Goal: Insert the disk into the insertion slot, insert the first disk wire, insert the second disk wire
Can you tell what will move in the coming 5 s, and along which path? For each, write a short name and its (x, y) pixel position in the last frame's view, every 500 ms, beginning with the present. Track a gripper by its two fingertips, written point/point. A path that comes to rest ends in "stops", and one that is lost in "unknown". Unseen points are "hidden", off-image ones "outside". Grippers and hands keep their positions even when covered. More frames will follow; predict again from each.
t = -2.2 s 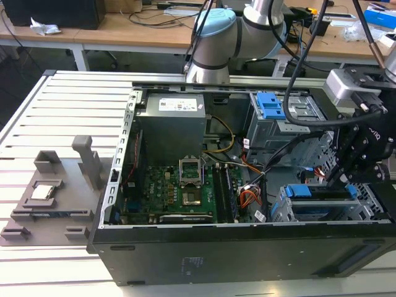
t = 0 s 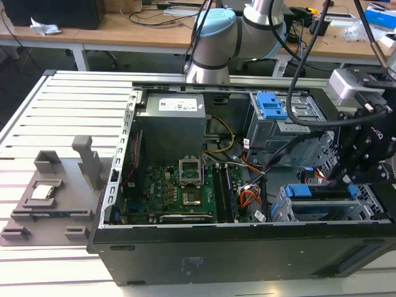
gripper: (336, 178)/(340, 185) (340, 172)/(344, 179) (342, 170)/(346, 177) (345, 172)/(345, 172) (345, 171)/(345, 171) (345, 171)/(345, 171) (345, 171)/(345, 171) (345, 171)/(345, 171) (343, 169)/(347, 174) (341, 164)/(348, 178) (326, 163)/(333, 176)

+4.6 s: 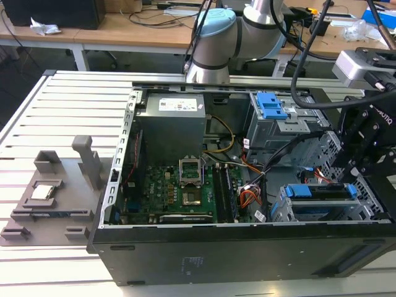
blue SATA data cable: (306, 172) (306, 172) (306, 172) (306, 172) (306, 172) (306, 173) (307, 174) (311, 175) (314, 176) (318, 178) (318, 178)
gripper: (340, 164)/(347, 177) (322, 164)/(329, 177) (310, 167)/(316, 179) (310, 172)/(317, 184) (309, 172)/(316, 184) (311, 175)/(314, 181) (312, 177)/(313, 179) (318, 176)/(320, 179) (320, 177)/(322, 180) stops

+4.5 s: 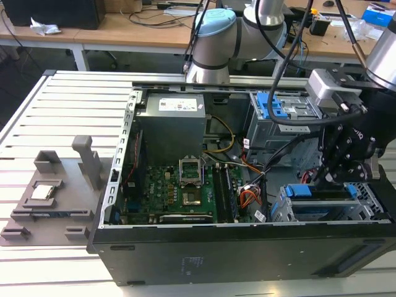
gripper: (322, 180)/(324, 183) (323, 178)/(324, 181) (324, 179)/(325, 181) (325, 180)/(327, 182) (326, 179)/(328, 182) (326, 181)/(327, 184) (325, 183)/(327, 186) (325, 183)/(327, 186) (327, 177)/(331, 184) (334, 172)/(334, 173) (337, 167)/(337, 168)

